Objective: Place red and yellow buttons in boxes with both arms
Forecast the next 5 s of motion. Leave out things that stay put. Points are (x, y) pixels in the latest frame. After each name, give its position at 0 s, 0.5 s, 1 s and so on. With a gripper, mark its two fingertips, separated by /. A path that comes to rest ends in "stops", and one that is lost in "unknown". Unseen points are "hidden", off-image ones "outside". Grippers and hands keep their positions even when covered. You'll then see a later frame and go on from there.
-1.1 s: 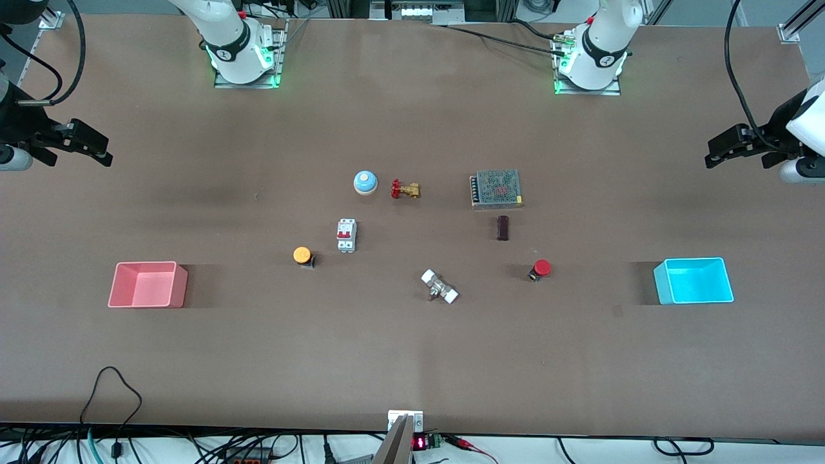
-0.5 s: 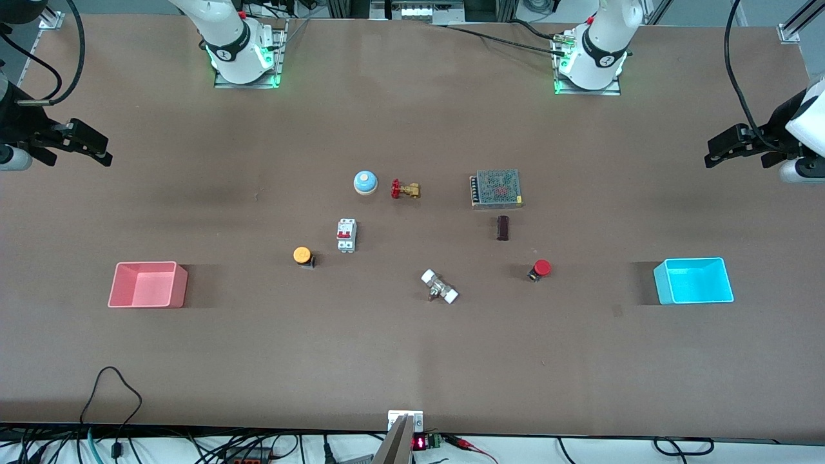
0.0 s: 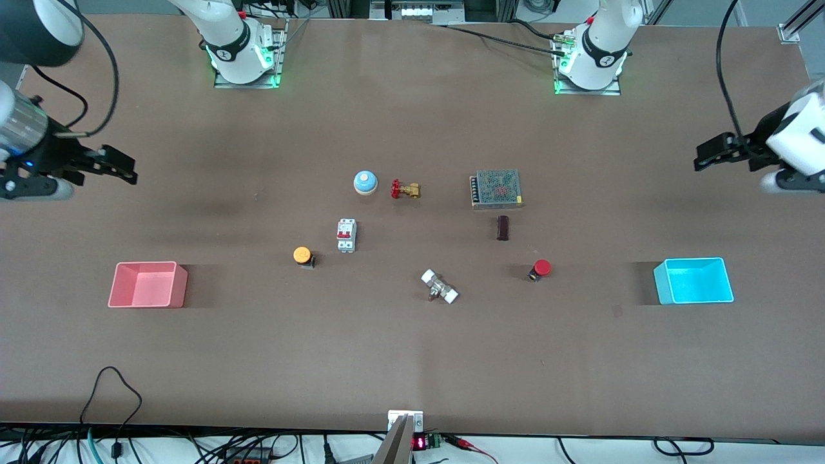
yellow push button: (304, 256) (304, 256) (304, 256) (304, 256) (304, 256) (304, 256) (304, 256) (304, 256) (300, 260) (263, 273) (185, 277)
red push button: (540, 269) (540, 269) (540, 269) (540, 269) (540, 269) (540, 269) (540, 269) (540, 269) (544, 271) (573, 282) (628, 290)
robot's left gripper: (697, 166)/(747, 167) (644, 203)/(690, 204) (601, 248)/(642, 244) (550, 265)/(586, 258) (535, 269)/(570, 263) (523, 279)/(557, 273) (523, 270)/(550, 265) (528, 269)/(547, 265) (532, 271)/(546, 268) (563, 280)/(577, 277) (622, 289)/(637, 286)
robot's right gripper: (84, 181)/(132, 180) (165, 226)/(209, 219) (221, 243)/(261, 233) (271, 251)/(307, 245) (280, 263)/(315, 259) (282, 260)/(317, 259) (283, 258)/(317, 259) (291, 258)/(313, 259) (295, 259)/(311, 260) (257, 276)/(274, 279) (170, 277)/(187, 280)

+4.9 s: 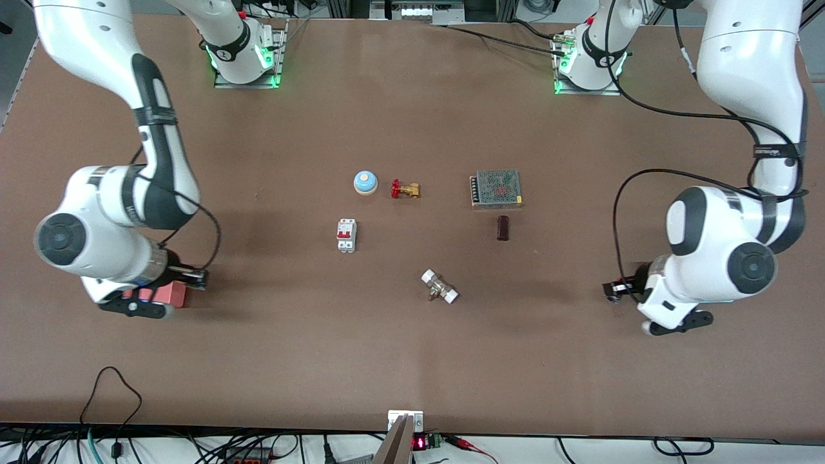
yellow push button: (191, 277) (165, 277) (143, 278) (146, 281) stops
red push button: (619, 290) (662, 288) (698, 285) (691, 277) stops
robot's left gripper: (609, 288)/(624, 285) (670, 288)/(685, 287) (698, 280)/(712, 280) (688, 273)/(703, 273) (680, 277)/(701, 278) (686, 296)/(720, 299) (659, 299)/(698, 299) (670, 269)/(715, 269) (685, 233)/(735, 233) (701, 193)/(754, 193) (709, 175)/(764, 176)
robot's right gripper: (187, 277)/(204, 280) (138, 274)/(155, 275) (138, 279)/(155, 280) (138, 283)/(155, 283) (141, 285)/(158, 285) (131, 287)/(165, 287) (115, 280)/(153, 280) (87, 253)/(129, 250) (60, 206)/(106, 203) (53, 182)/(104, 182) (48, 159)/(98, 161)

